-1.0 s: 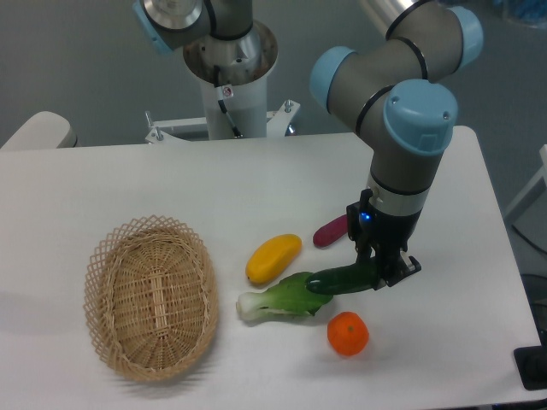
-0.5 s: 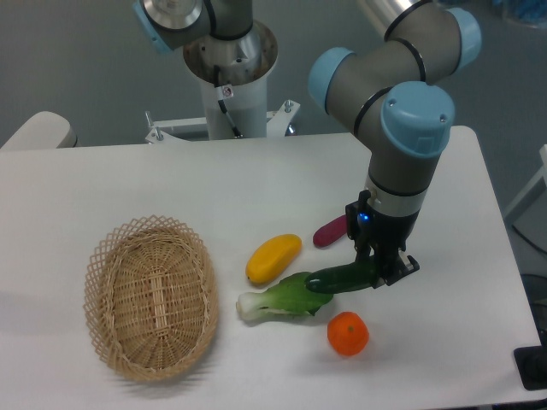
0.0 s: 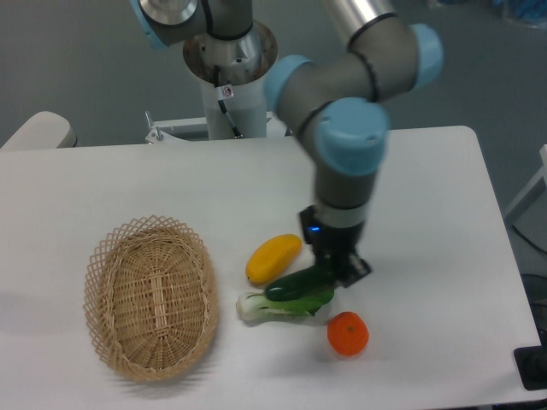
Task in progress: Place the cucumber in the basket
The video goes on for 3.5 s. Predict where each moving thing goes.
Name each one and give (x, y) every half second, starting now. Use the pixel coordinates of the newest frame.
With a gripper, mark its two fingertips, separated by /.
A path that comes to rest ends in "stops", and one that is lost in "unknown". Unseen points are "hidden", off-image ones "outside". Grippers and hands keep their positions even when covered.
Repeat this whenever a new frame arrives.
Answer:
dark green cucumber: (305, 281) (230, 278) (164, 288) (147, 291) stops
gripper: (337, 284)/(326, 270) (257, 270)/(243, 260) (183, 274)/(169, 267) (160, 284)/(146, 277) (164, 290)/(144, 280) (175, 299)/(134, 280) (233, 322)/(186, 302) (341, 297)/(301, 262)

